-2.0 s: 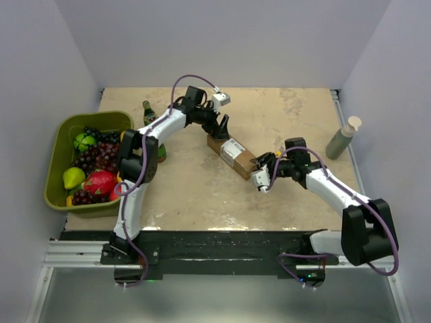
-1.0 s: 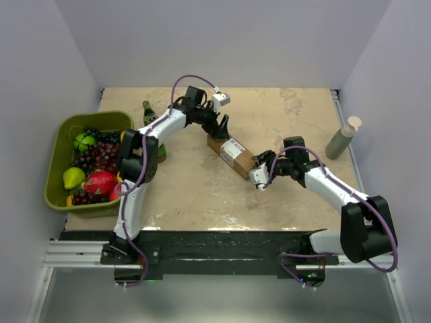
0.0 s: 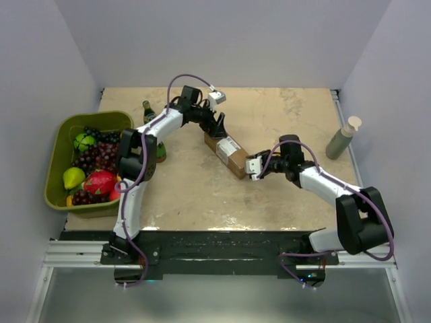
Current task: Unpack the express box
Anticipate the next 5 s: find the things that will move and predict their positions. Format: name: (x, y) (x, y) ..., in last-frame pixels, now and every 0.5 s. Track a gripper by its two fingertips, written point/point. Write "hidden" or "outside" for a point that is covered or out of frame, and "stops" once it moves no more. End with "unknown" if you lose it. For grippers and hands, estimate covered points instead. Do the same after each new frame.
brown cardboard box with white label: (228, 154) (224, 154) (224, 151) (227, 152) (247, 176) (247, 176) (247, 176) (240, 173) (233, 169) (227, 166) (227, 166)
yellow utility knife: hidden hidden hidden (272, 162) (272, 162) (272, 162) (272, 162) (271, 156) (270, 151) (269, 145) (268, 146)
robot's left gripper: (219, 127)/(228, 137) (225, 127)/(232, 136) (223, 119)/(231, 129) (223, 121)/(231, 128) (235, 151)/(242, 156) (225, 128)/(227, 146) (247, 155)/(234, 174) (234, 160)/(230, 176) (210, 159)/(217, 178) (201, 146)/(213, 162) (203, 145)/(214, 160)
robot's right gripper: (246, 164)/(245, 157) (229, 170)/(228, 165) (213, 161)/(213, 161) (247, 155)/(251, 150) (271, 138)/(285, 131) (280, 156)/(293, 156) (272, 156)/(284, 158) (271, 157)/(283, 160) (269, 155)/(280, 157) (261, 144)/(275, 145) (254, 137)/(269, 136)

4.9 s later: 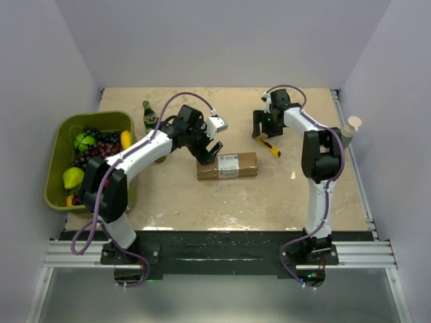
yellow utility knife: (268, 146) (266, 145) (266, 145) (263, 137) (260, 129) (258, 128) (256, 132) (255, 136) (251, 138) (248, 140) (248, 141)
robot's left gripper: (202, 146)/(214, 161) (204, 138)/(216, 155) (205, 140)/(216, 157) (212, 135)/(221, 153) (243, 119)/(246, 135) (254, 123)/(256, 135) (254, 131)/(255, 135) (254, 138)/(253, 139) (237, 136)/(237, 137) (238, 140)/(237, 141) (242, 144)/(242, 144)
robot's right gripper: (254, 137)/(268, 137) (259, 141)/(272, 137) (271, 147)/(278, 140) (277, 153)/(278, 150) (284, 132)/(286, 128) (274, 132)/(275, 127) (267, 133)/(268, 128) (262, 141)/(265, 130) (263, 144)/(266, 133) (256, 148)/(256, 138) (240, 145)/(242, 136)

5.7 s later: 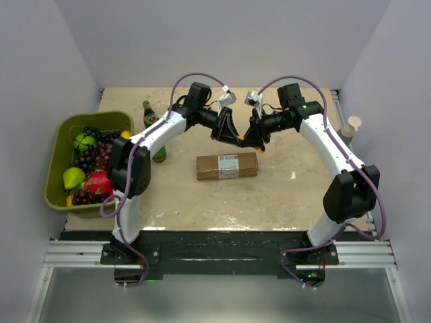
brown cardboard box with white label: (227, 166) (227, 166) (227, 166) (227, 167) (228, 167) (226, 167) (219, 169) (214, 170) stops
yellow utility knife: (249, 143) (258, 144) (272, 156) (280, 165) (282, 164) (281, 163) (272, 167) (266, 169) (264, 167) (264, 166) (263, 173)
robot's left gripper: (242, 143)/(242, 144) (240, 132)/(239, 143) (230, 143)/(231, 165) (239, 144)/(240, 166) (243, 137)/(246, 158) (236, 156)/(240, 174) (227, 163)/(228, 177) (222, 159)/(224, 174) stops
robot's right gripper: (241, 145)/(242, 141) (246, 146)/(247, 145) (273, 161)/(274, 161) (279, 168)/(281, 168) (280, 166)/(281, 166) (280, 164)/(281, 164) (278, 166)/(279, 166) (261, 172)/(262, 172) (263, 167)/(264, 167) (262, 167)/(263, 166) (261, 174)/(261, 174)

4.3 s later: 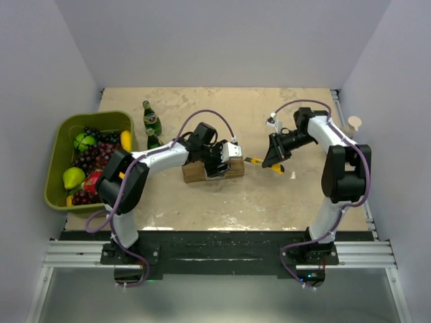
brown cardboard box with white label: (213, 169) (213, 169) (213, 169) (214, 165) (215, 161) (215, 160) (214, 160) (214, 160) (214, 159) (213, 155) (211, 155)
yellow utility knife: (265, 165) (264, 170) (260, 179) (260, 180) (260, 181) (260, 178) (260, 172) (259, 172) (257, 178) (258, 180) (258, 164)
robot's left gripper: (223, 160)/(224, 174) (224, 161)/(225, 175) (223, 161)/(224, 175) (223, 160)/(224, 174) (222, 150)/(225, 164) (223, 150)/(225, 165) (223, 150)/(224, 165) (223, 150)/(224, 165) (222, 150)/(223, 164) (221, 144)/(223, 158) (220, 146)/(220, 161)
robot's right gripper: (263, 166)/(264, 165) (262, 171)/(262, 171) (258, 182)/(259, 182) (258, 184)/(258, 184) (259, 186)/(259, 186) (266, 168)/(266, 168) (260, 173)/(260, 173) (258, 175)/(258, 175) (255, 181)/(256, 181) (257, 180)/(258, 180) (257, 168)/(257, 168)

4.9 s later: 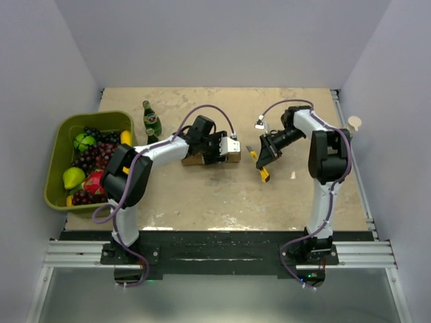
brown cardboard box with white label: (211, 155) (211, 155) (211, 155) (211, 155) (210, 155) (211, 155) (214, 158) (217, 161) (219, 163) (219, 163) (228, 166)
yellow utility knife: (259, 164) (257, 166) (256, 168) (254, 171) (253, 179) (251, 185) (251, 174) (252, 163) (252, 158) (253, 159) (255, 151)
robot's left gripper: (220, 146)/(220, 161) (220, 146)/(220, 161) (220, 146)/(220, 161) (220, 146)/(220, 161) (220, 146)/(220, 161) (219, 145)/(220, 160) (215, 146)/(223, 155) (219, 148)/(233, 156) (198, 163)/(204, 179) (195, 166)/(201, 183) (212, 170)/(217, 190)
robot's right gripper: (257, 167)/(258, 167) (254, 172)/(254, 171) (254, 174)/(254, 174) (254, 173)/(254, 173) (253, 179)/(253, 179) (250, 191)/(251, 191) (258, 159)/(259, 159) (253, 153)/(254, 154) (251, 161)/(252, 161) (252, 162)/(253, 162) (254, 152)/(255, 152)

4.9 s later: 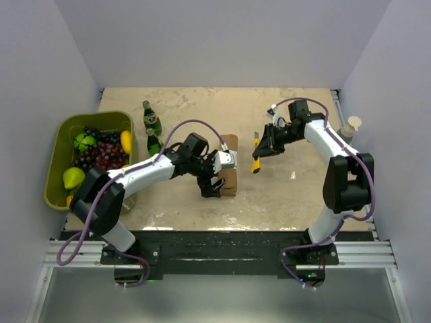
brown cardboard box with white label: (228, 166) (228, 166) (229, 167) (230, 169) (231, 171) (233, 173) (233, 172) (235, 169) (236, 166) stops
yellow utility knife: (256, 153) (253, 148) (253, 146) (256, 152) (266, 159) (273, 165) (265, 162) (266, 156) (266, 150) (265, 152) (264, 161)
robot's left gripper: (217, 175)/(220, 195) (205, 145)/(216, 160) (218, 148)/(231, 157) (230, 157)/(235, 162) (219, 158)/(220, 160) (221, 147)/(229, 162) (218, 176)/(226, 189) (207, 164)/(217, 177) (228, 149)/(235, 156) (224, 138)/(234, 148) (236, 142)/(241, 153)
robot's right gripper: (254, 156)/(255, 156) (250, 147)/(251, 147) (252, 148)/(253, 149) (254, 154)/(255, 154) (256, 169)/(257, 170) (273, 169)/(274, 171) (250, 162)/(251, 162) (247, 138)/(248, 138) (261, 144)/(263, 145) (263, 157)/(264, 157) (262, 164)/(263, 164)

